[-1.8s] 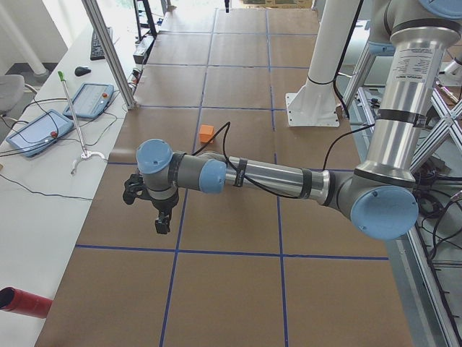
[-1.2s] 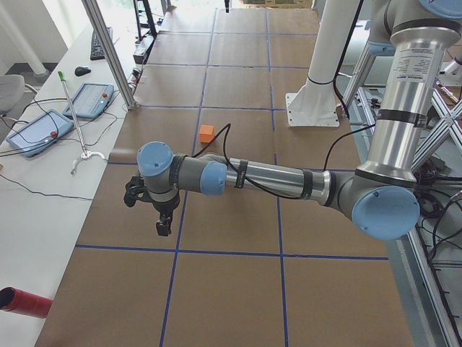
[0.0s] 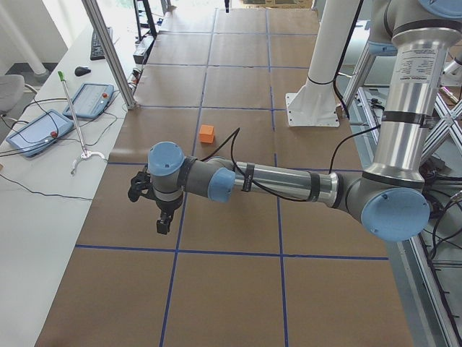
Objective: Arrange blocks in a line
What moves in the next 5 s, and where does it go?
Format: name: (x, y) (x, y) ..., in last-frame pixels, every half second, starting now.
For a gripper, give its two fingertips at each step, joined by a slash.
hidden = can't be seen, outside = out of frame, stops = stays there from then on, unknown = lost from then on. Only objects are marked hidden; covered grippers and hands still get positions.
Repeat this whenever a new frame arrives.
orange cube: (206, 134) (206, 134) (206, 134) (206, 134) (206, 134) (206, 134) (206, 134) (206, 134) (206, 134) (204, 130) (201, 125)
robot's left gripper: (167, 230)/(176, 206) (171, 211)/(182, 189) (181, 166)/(189, 148) (193, 135)/(200, 122) (202, 131)/(208, 117) (202, 136)/(207, 123) (204, 137)/(209, 125) (206, 140)/(211, 128) (206, 143)/(210, 131) (206, 142)/(209, 133) (201, 133)/(204, 125)

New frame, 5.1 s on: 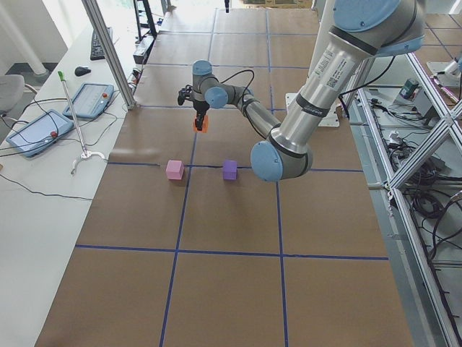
orange cube: (201, 124) (198, 142) (196, 158) (198, 165) (199, 167) (201, 168) stops
robot's left gripper: (200, 131)/(203, 124) (194, 148)/(197, 140) (195, 166)/(198, 157) (195, 174)/(198, 164) (201, 175)/(204, 166) (202, 176)/(204, 167) (203, 176)/(204, 167) (203, 177)/(205, 168) (203, 178)/(205, 169) (202, 180)/(205, 165) (204, 174)/(207, 158)

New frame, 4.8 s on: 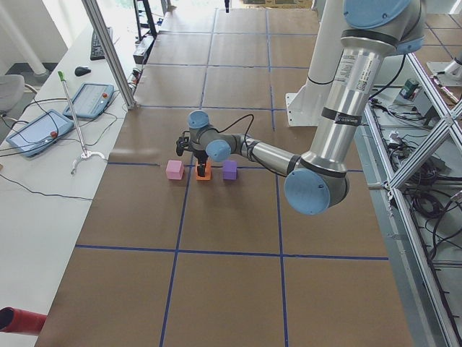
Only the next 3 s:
robot's left gripper: (203, 176)/(205, 161) (201, 167)/(203, 150) (194, 158)/(196, 141) (186, 172)/(191, 155) (166, 220)/(177, 198) (172, 247)/(181, 221) (178, 253)/(186, 227)

